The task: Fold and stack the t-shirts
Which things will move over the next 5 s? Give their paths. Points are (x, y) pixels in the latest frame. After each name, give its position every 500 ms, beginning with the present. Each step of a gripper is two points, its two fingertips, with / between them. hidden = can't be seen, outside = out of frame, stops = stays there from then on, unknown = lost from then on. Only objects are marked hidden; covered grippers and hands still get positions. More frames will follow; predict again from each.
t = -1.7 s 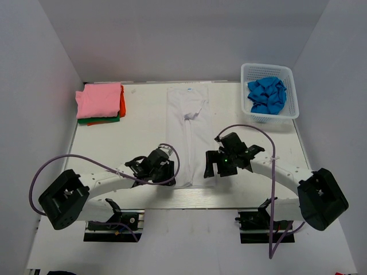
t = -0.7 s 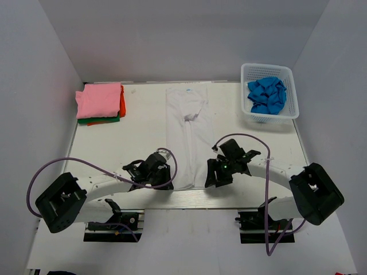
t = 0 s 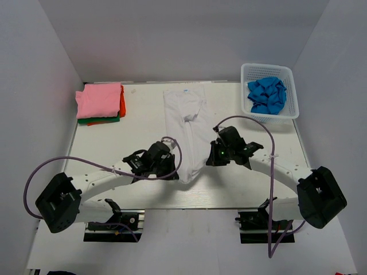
white t-shirt: (188, 133) (188, 128) (189, 122) (189, 121) (189, 121) (187, 118) (185, 115) (185, 112) stops
robot's left gripper: (178, 177)/(178, 177) (175, 135)/(175, 135) (168, 124)/(168, 124) (159, 117)/(173, 116) (151, 128)/(167, 126) (142, 151)/(159, 148) (142, 151)/(159, 147) (147, 150)/(163, 146) (146, 153)/(162, 149) (142, 155)/(158, 151) (147, 155)/(163, 151)
robot's right gripper: (207, 163)/(207, 163) (206, 134)/(206, 134) (202, 123)/(202, 123) (198, 115)/(209, 116) (191, 120)/(206, 120) (178, 124)/(191, 124) (177, 102)/(191, 105) (185, 91)/(199, 93) (171, 111)/(183, 110) (164, 107)/(175, 106) (172, 102)/(184, 105)

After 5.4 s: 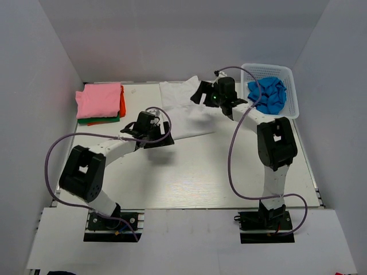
white t-shirt: (185, 110) (185, 110) (185, 112) (185, 124) (186, 143) (187, 145) (185, 137) (179, 125) (170, 121) (170, 122) (178, 159)
robot's left gripper: (158, 145)/(174, 143) (165, 143)/(174, 142) (172, 139)/(172, 139) (172, 152)/(172, 152) (169, 156)/(169, 156) (167, 152)/(167, 152) (161, 135)/(161, 135) (150, 125)/(150, 125) (138, 109)/(151, 101) (159, 124)/(172, 118) (165, 160)/(178, 157)
robot's right gripper: (191, 99)/(204, 101) (203, 128)/(216, 130) (211, 132)/(211, 132) (214, 143)/(214, 143) (217, 141)/(217, 141) (211, 129)/(211, 129) (203, 114)/(203, 114) (190, 101)/(190, 101) (181, 99)/(190, 99) (174, 121)/(185, 121) (188, 163)/(199, 160)

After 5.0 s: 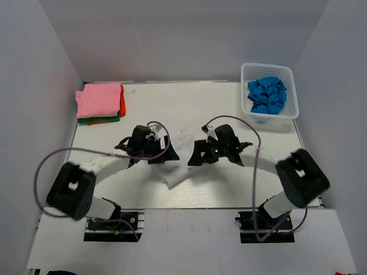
white t-shirt: (178, 160) (183, 172) (184, 172) (184, 170) (181, 164) (174, 155) (174, 155) (174, 154) (172, 156) stops
robot's left gripper: (165, 160)/(178, 157) (150, 164)/(165, 160) (155, 170)/(159, 168) (158, 166)/(158, 166) (153, 159)/(153, 159) (140, 153)/(147, 149) (145, 139)/(161, 133) (172, 166)/(185, 164) (162, 164)/(177, 162) (142, 164)/(159, 159) (141, 163)/(154, 158)
robot's right gripper: (188, 163)/(199, 161) (189, 152)/(202, 148) (192, 149)/(194, 149) (193, 144)/(193, 144) (193, 136)/(193, 136) (181, 130)/(185, 129) (181, 125)/(196, 122) (182, 147)/(195, 146) (190, 151)/(204, 152) (194, 150)/(209, 150) (195, 150)/(209, 149)

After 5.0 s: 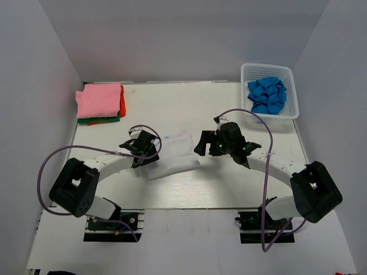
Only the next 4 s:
white t-shirt: (171, 156) (169, 147) (162, 131) (126, 109) (114, 94) (109, 94) (101, 94) stops
robot's left gripper: (141, 163)/(154, 158) (155, 149)/(155, 149) (145, 116)/(145, 116) (117, 92)/(117, 92) (105, 75)/(105, 75) (90, 86)/(90, 86) (81, 87)/(81, 87) (72, 95)/(88, 90) (111, 105)/(128, 98)
robot's right gripper: (195, 150)/(209, 149) (194, 149)/(208, 148) (203, 142)/(218, 142) (206, 144)/(222, 145) (206, 142)/(222, 142) (204, 141)/(220, 141) (199, 139)/(214, 138) (196, 136)/(211, 135) (200, 138)/(215, 138)

